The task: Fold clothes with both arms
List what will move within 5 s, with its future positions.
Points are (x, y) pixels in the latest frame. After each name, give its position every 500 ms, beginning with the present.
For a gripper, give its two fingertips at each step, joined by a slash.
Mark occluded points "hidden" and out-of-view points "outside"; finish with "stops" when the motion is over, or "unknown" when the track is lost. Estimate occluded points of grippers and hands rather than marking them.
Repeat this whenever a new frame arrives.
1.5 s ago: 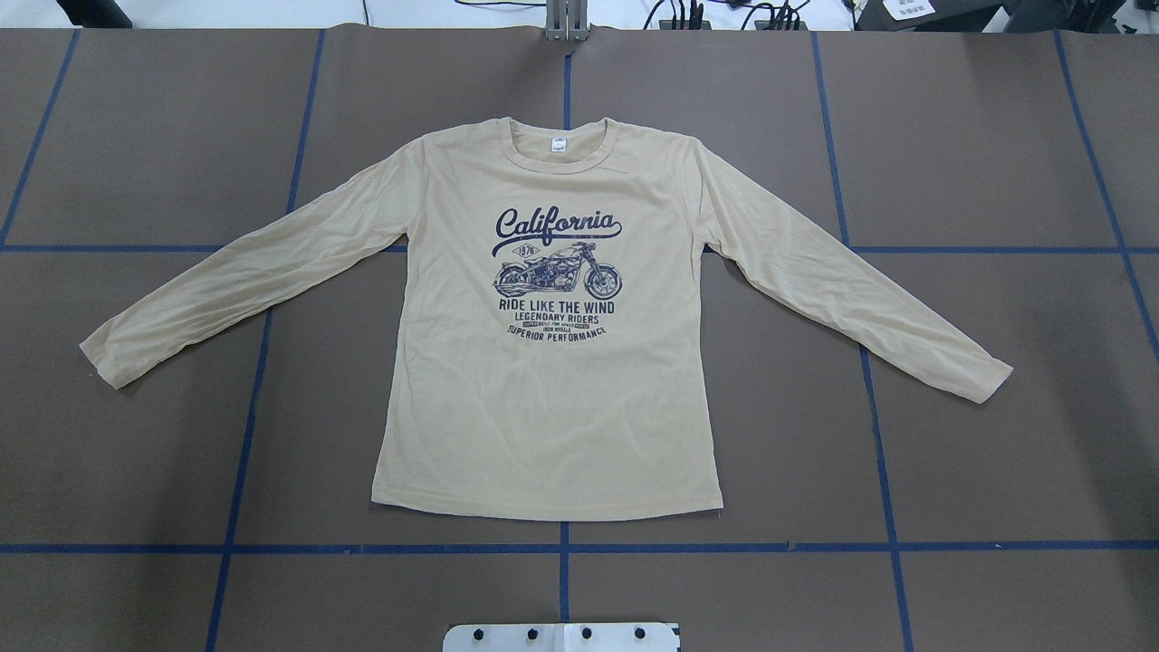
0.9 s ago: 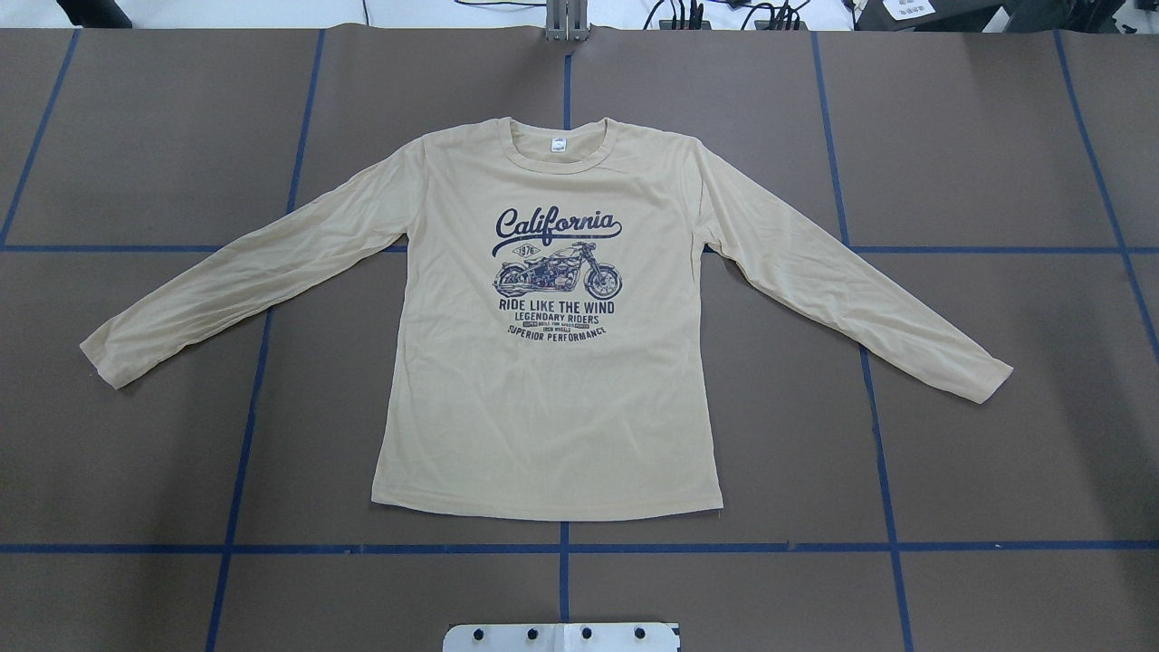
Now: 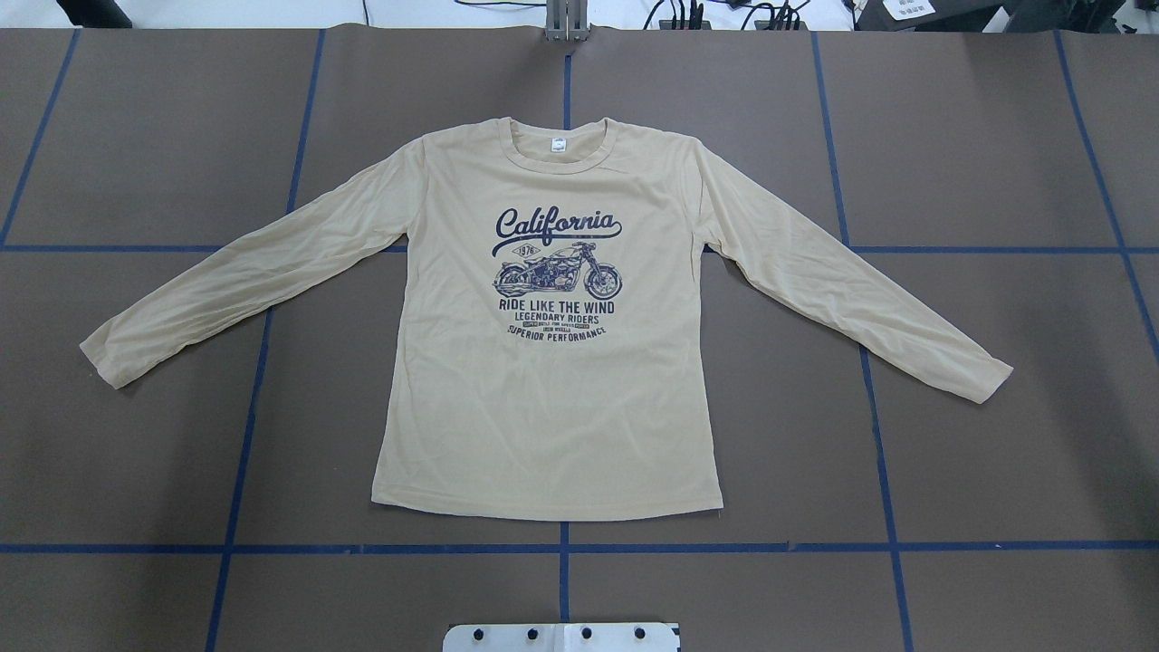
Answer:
robot's right gripper: outside outside outside outside (1070, 261)/(1137, 256) (998, 330)/(1063, 328) (994, 355)/(1043, 351) (992, 368)/(1025, 364) (982, 365)/(1009, 362) (993, 361)/(994, 361) (990, 328)/(991, 328)

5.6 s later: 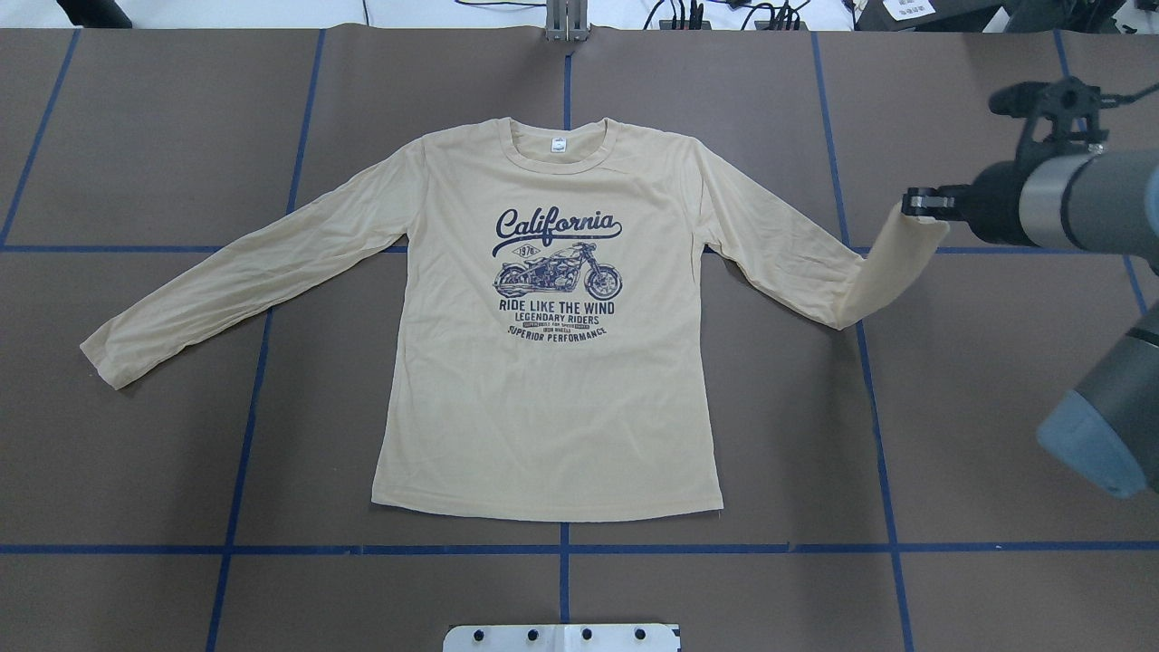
cream long-sleeve printed shirt: (541, 310) (526, 311) (514, 313) stops
robot's left gripper: outside outside outside outside outside outside outside outside outside/(55, 306) (45, 321)/(99, 335) (85, 348)/(131, 359)
robot's right gripper: (899, 202)/(900, 202) (714, 125)/(715, 125) (526, 103)/(527, 103) (435, 131)/(435, 132) (360, 113)/(381, 122) (288, 81)/(366, 113) (449, 124)/(530, 141) (709, 193)/(794, 189) (940, 219)/(1016, 204) (1086, 237)/outside (1095, 239)/outside

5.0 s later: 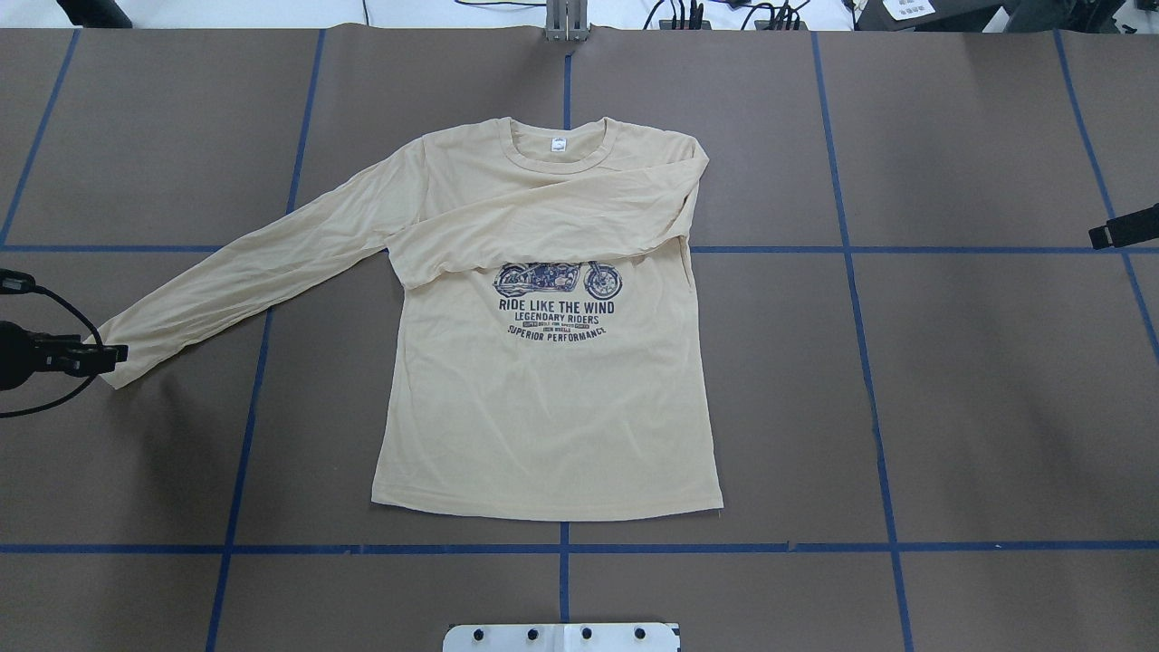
cream long-sleeve printed shirt: (507, 315) (507, 315) (507, 315) (507, 315) (521, 314) (532, 314) (541, 317) stops
robot's left gripper: (87, 349)/(132, 360) (111, 366)/(141, 375) (105, 370)/(130, 376) (125, 368)/(125, 368) (214, 323)/(214, 323) (405, 221)/(405, 221) (577, 125)/(578, 125) (640, 105)/(654, 102) (638, 113)/(709, 102) (518, 180)/(589, 189) (348, 269)/(416, 286)
robot's right gripper: (1095, 239)/outside (1094, 238)/outside (1094, 236)/outside (1092, 235)/outside (1091, 234)/outside (1089, 232)/outside (1089, 233)/outside (1087, 233)/outside (1071, 219)/(1144, 205) (952, 226)/(1024, 223) (805, 335)/(879, 337)

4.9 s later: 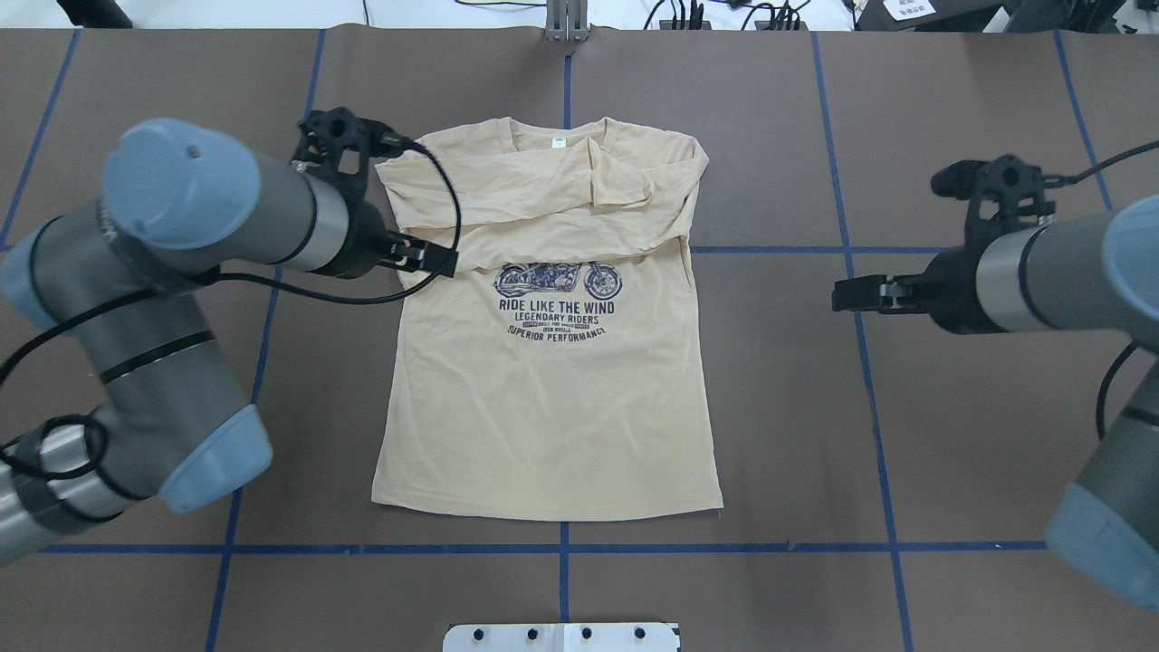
robot's left gripper: (384, 248)/(453, 264) (299, 364)/(363, 374) (316, 457)/(379, 463) (357, 485)/(383, 487) (369, 487)/(396, 489) (367, 488)/(394, 489) (368, 489)/(391, 490) (375, 493)/(387, 494) stops
robot's right gripper: (833, 304)/(907, 306) (761, 408)/(835, 409) (753, 423)/(827, 424) (752, 423)/(826, 424) (750, 424)/(824, 425) (750, 424)/(824, 425) (750, 426)/(823, 426) (750, 427)/(823, 427) (733, 434)/(806, 435) (681, 457)/(748, 459) (689, 475)/(731, 477)

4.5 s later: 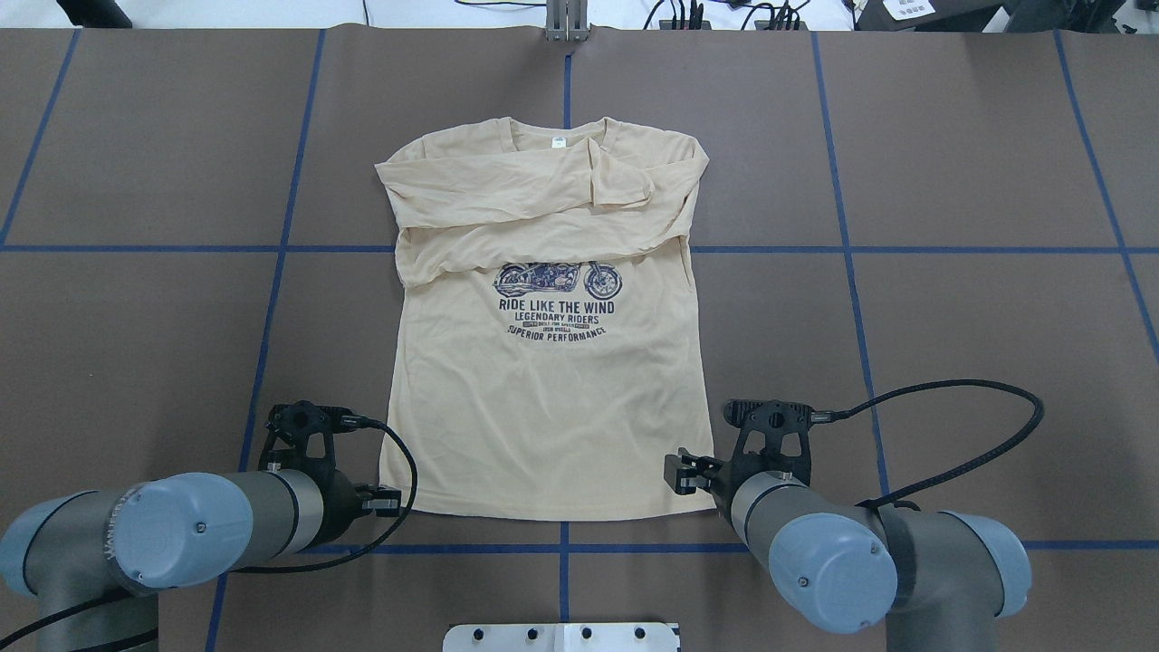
cream long-sleeve printed shirt: (549, 321) (549, 321) (549, 321) (549, 321) (549, 324) (550, 341) (549, 439) (548, 445) (545, 390) (542, 356) (540, 344)
robot's left gripper: (384, 493)/(384, 493) (383, 492)/(383, 492) (383, 492)/(383, 492) (384, 492)/(384, 492) (385, 492)/(386, 492) (383, 511)/(384, 511) (322, 590)/(323, 591) (335, 584)/(336, 584) (381, 451)/(381, 451) (358, 306)/(359, 307) (373, 257)/(374, 257)
robot's right gripper: (681, 456)/(750, 459) (688, 474)/(732, 476) (695, 486)/(724, 488) (697, 490)/(722, 492) (706, 488)/(706, 488) (731, 497)/(731, 497) (783, 560)/(784, 560) (769, 535)/(770, 535) (701, 385)/(702, 385) (711, 282)/(711, 282) (694, 247)/(695, 247)

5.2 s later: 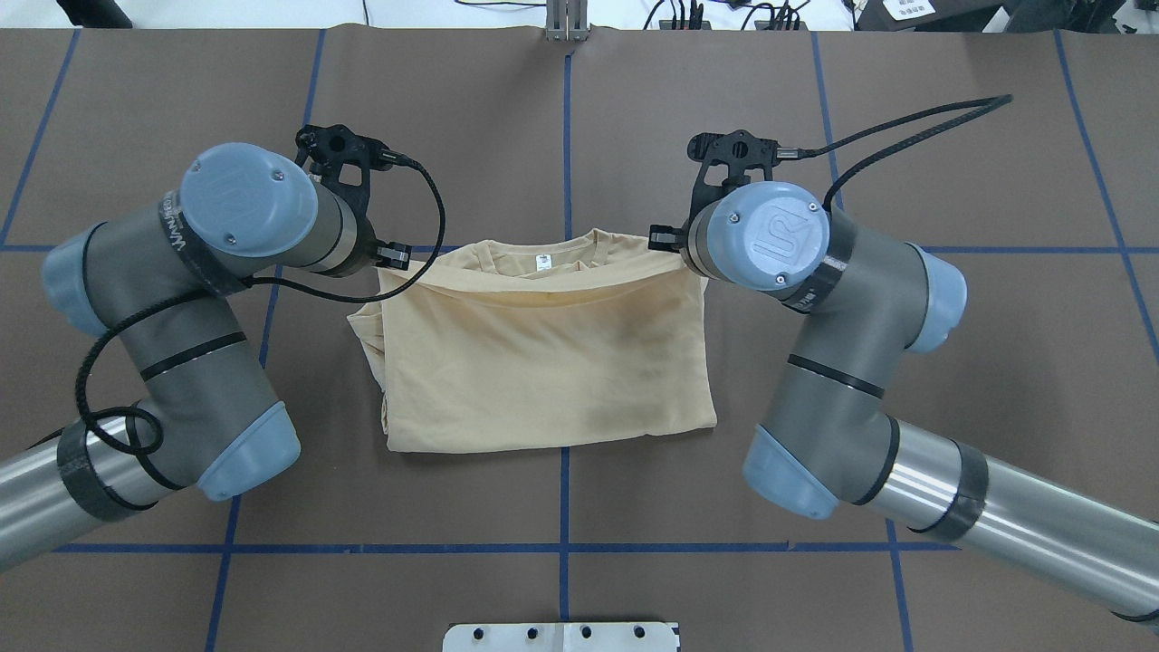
cream long-sleeve printed shirt: (540, 342) (540, 342) (540, 342) (540, 342) (540, 342) (540, 342) (539, 342) (532, 335) (525, 329) (494, 293) (447, 238)
robot's left gripper: (374, 258)/(375, 258) (365, 265)/(365, 265) (347, 253)/(391, 267) (318, 326)/(387, 339) (352, 411)/(416, 417) (367, 431)/(421, 436) (396, 443)/(420, 446) (407, 439)/(409, 440) (356, 349)/(357, 350) (354, 198)/(356, 198) (337, 86)/(341, 89)
robot's right gripper: (688, 245)/(689, 245) (687, 237)/(689, 237) (678, 217)/(728, 218) (722, 236)/(788, 233) (739, 237)/(803, 234) (738, 235)/(802, 232) (738, 235)/(803, 232) (739, 235)/(803, 232) (737, 237)/(802, 234) (733, 240)/(798, 237) (725, 241)/(790, 238)

